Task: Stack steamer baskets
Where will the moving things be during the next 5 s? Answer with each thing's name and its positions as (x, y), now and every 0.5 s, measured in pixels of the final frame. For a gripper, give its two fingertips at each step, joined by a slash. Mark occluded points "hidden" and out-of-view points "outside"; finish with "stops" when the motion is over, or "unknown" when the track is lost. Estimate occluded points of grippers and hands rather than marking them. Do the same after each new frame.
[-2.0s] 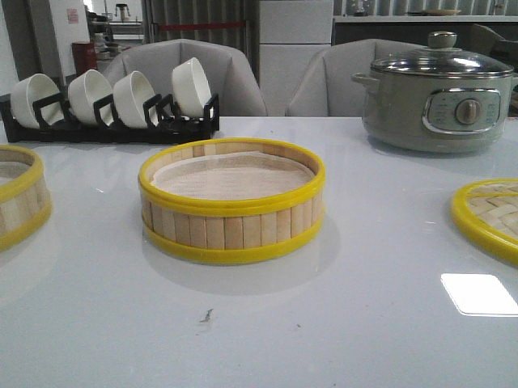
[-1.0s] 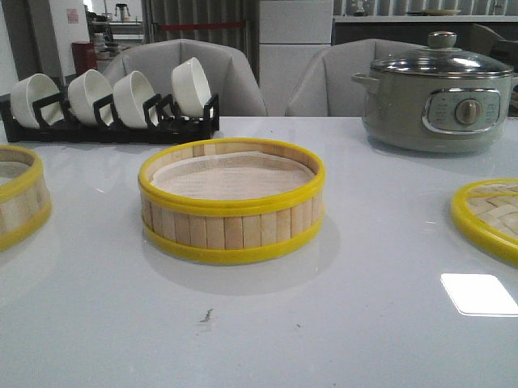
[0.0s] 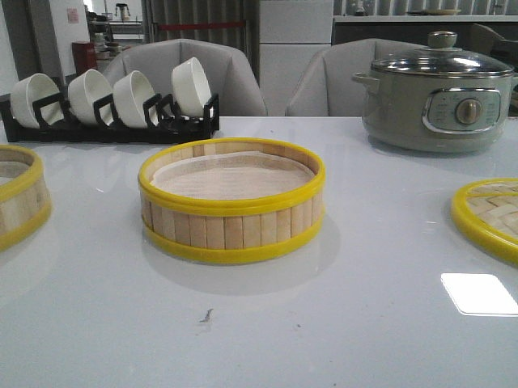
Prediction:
left gripper: outside outside outside outside outside outside outside (0, 129)/(24, 126) (3, 149)/(48, 155) (2, 155)/(37, 161) (6, 188)/(48, 198)

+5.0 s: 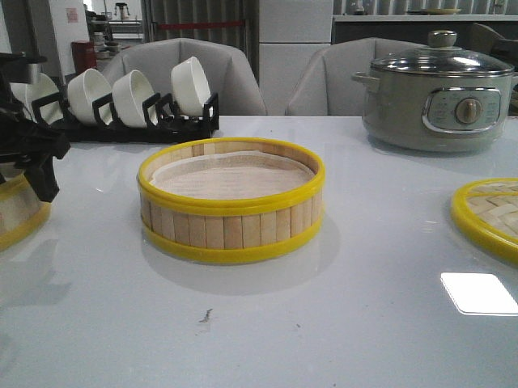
bamboo steamer basket with yellow rims: (18, 196) (58, 131) (98, 65) (205, 118) (218, 148) (222, 148) (227, 146) (228, 149) stops
left gripper: (6, 191)/(49, 200) (85, 117)/(116, 127) (163, 43)/(183, 53) (272, 108)/(291, 118) (281, 140)/(302, 150) (286, 139)/(307, 150) (294, 138)/(317, 148) (292, 141)/(321, 152) (290, 145)/(324, 157) (271, 66)/(302, 73) outside

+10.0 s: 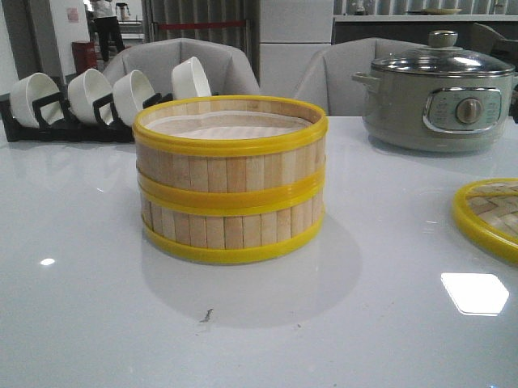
woven steamer lid with yellow rim: (494, 218) (494, 218) (494, 218) (494, 218) (462, 153) (429, 86) (346, 37) (260, 75) (238, 90) (232, 104) (232, 113)
right gripper: outside outside outside outside outside outside outside (256, 40)/(280, 39) (234, 56)/(259, 55) (227, 70)/(252, 69) (223, 79)/(249, 79)

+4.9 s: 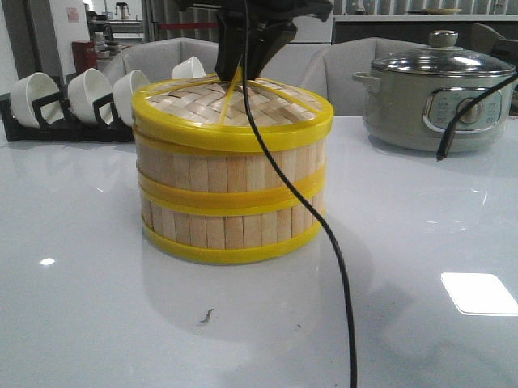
right gripper: (224, 80)/(249, 79) (214, 74)/(250, 74) (231, 27)/(254, 26) outside outside outside outside outside outside outside outside

